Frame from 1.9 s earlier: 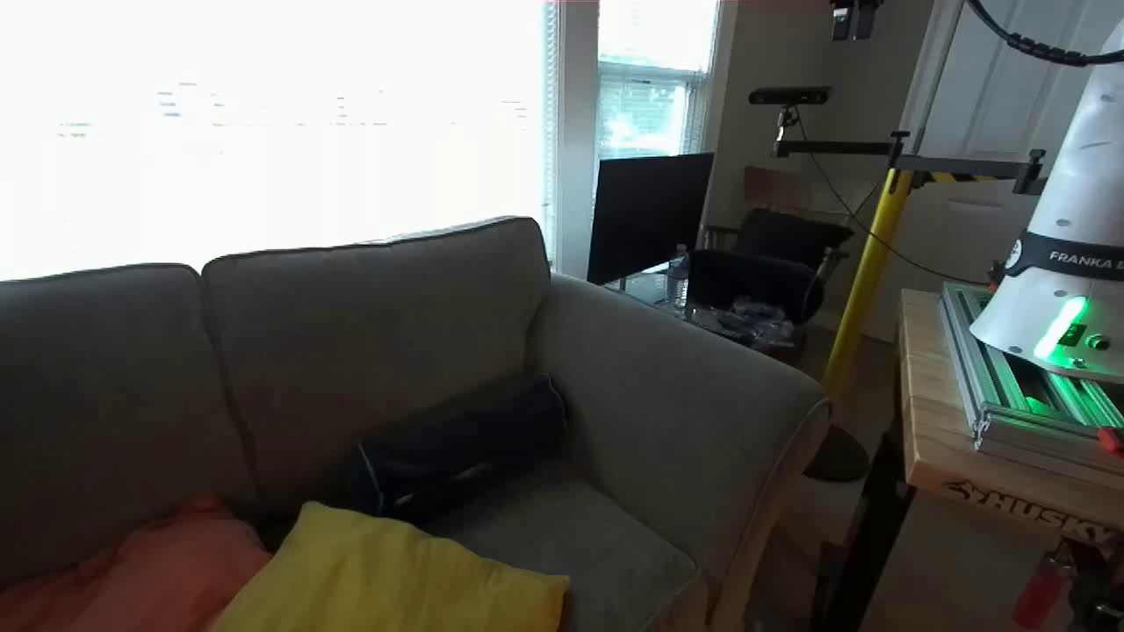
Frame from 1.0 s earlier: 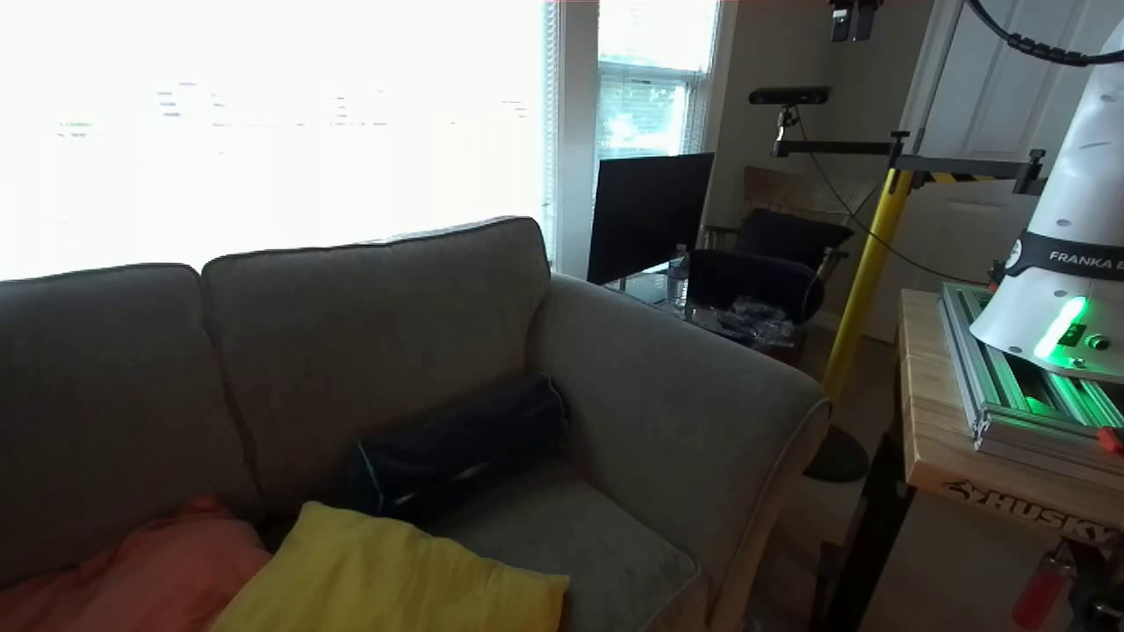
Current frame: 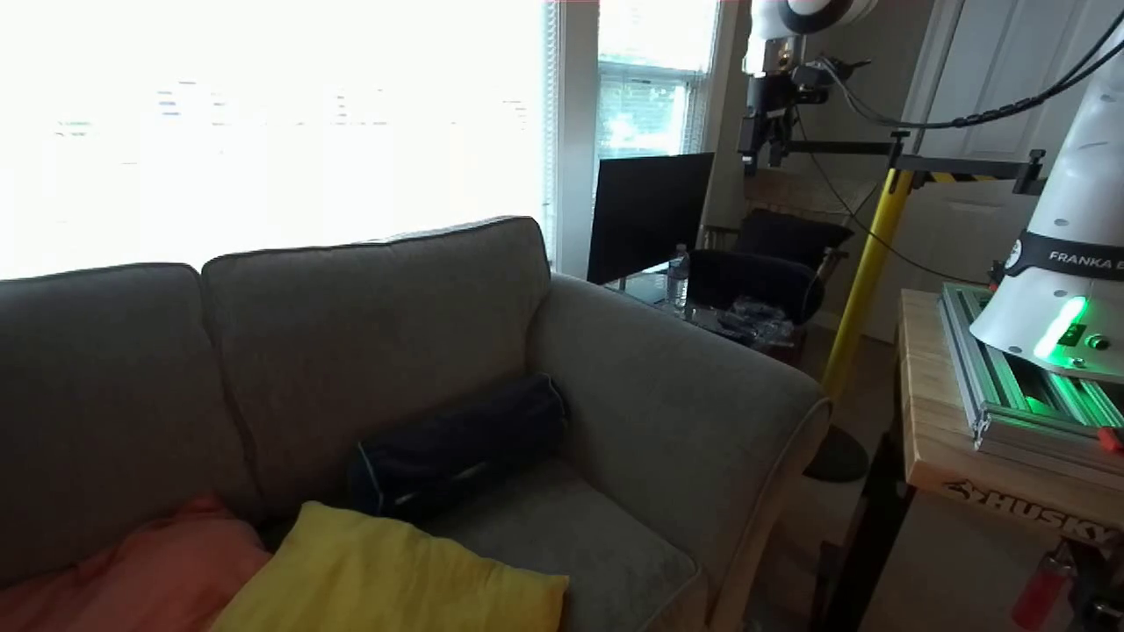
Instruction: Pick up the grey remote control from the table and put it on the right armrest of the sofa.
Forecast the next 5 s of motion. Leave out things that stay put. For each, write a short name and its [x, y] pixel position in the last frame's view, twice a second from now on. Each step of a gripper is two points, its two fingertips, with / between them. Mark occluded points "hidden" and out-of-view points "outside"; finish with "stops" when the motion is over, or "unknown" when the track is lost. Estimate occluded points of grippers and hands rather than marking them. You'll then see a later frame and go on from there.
gripper: [772, 166]/[750, 176] [752, 210]/[729, 224] [743, 219]/[721, 233] [734, 241]/[710, 258] [717, 283]/[698, 303] [722, 302]/[708, 324] [711, 304]/[697, 326] [708, 311]/[691, 333] [722, 327]/[706, 349] [723, 333]/[708, 355] [723, 340]/[708, 358]

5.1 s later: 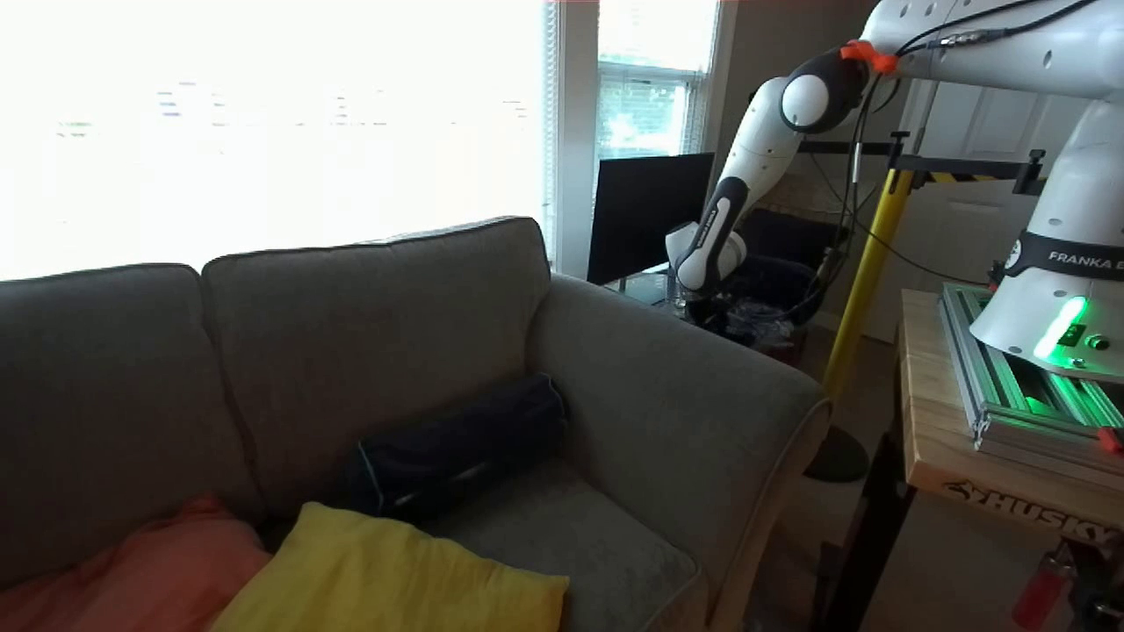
gripper: [723, 341]/[708, 358] [724, 343]/[712, 352] [712, 331]/[702, 340] [704, 303]/[702, 305] [714, 292]/[710, 296] [728, 297]/[715, 314] [718, 312]/[703, 332] [703, 325]/[691, 344] [701, 330]/[692, 345] [707, 331]/[698, 345] [712, 336]/[704, 345]

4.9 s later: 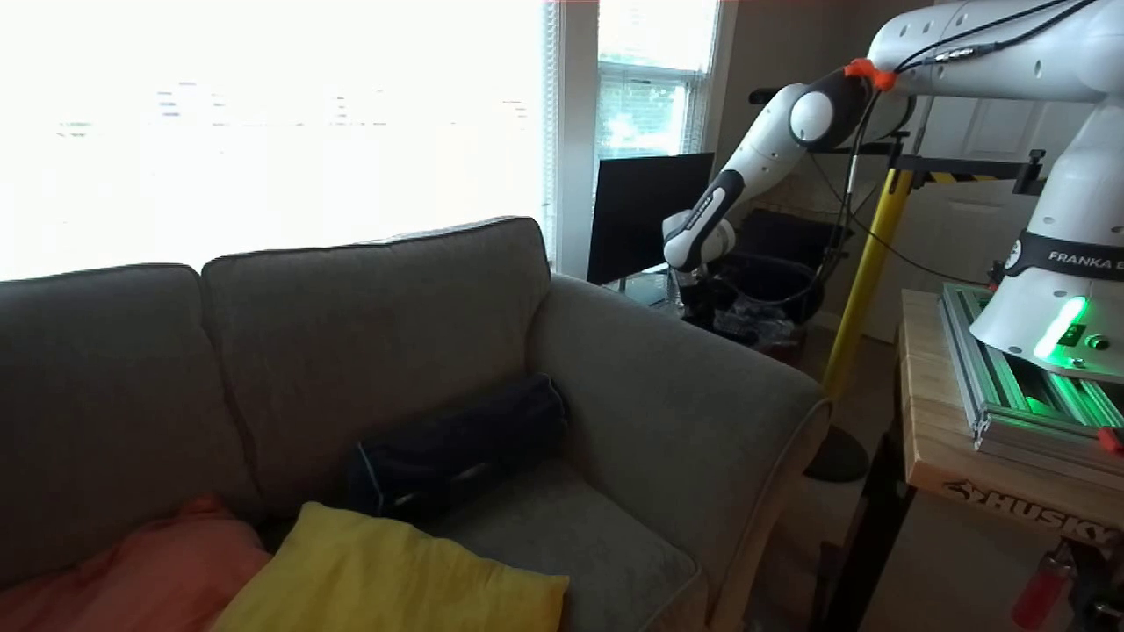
grey remote control: [706, 327] [705, 326] [698, 321] [693, 305] [699, 278] [699, 249] [684, 237] [665, 245] [628, 258] [627, 277] [626, 287]
gripper: [711, 335]/[703, 346] [710, 336]/[704, 344] [696, 329]/[690, 339] [696, 308]/[688, 320] [709, 275]/[699, 288] [713, 249]/[703, 263] [694, 232]/[690, 248] [671, 243]/[674, 258] [626, 251]/[635, 266] [621, 271]/[636, 283] [628, 282]/[643, 292]

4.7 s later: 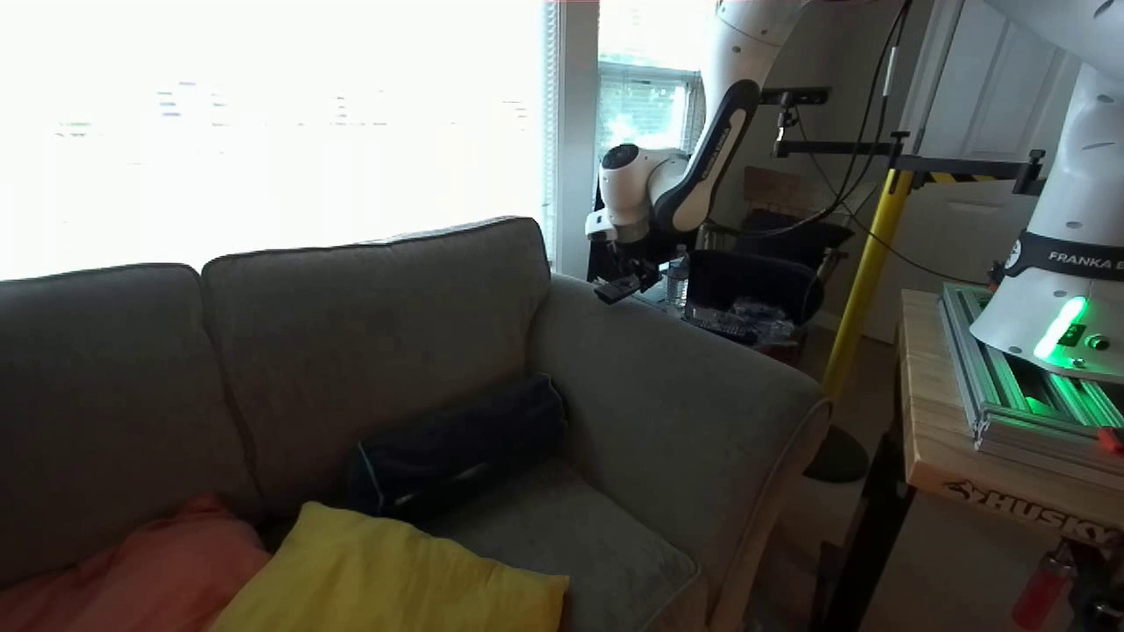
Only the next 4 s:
gripper: [627, 278]/[642, 289] [626, 282]/[641, 293] [620, 285]/[635, 296] [619, 293]/[634, 303] [614, 285]/[636, 300] [638, 260]/[656, 277] [657, 247]/[663, 268] [669, 252]/[661, 269] [666, 261]/[646, 273]

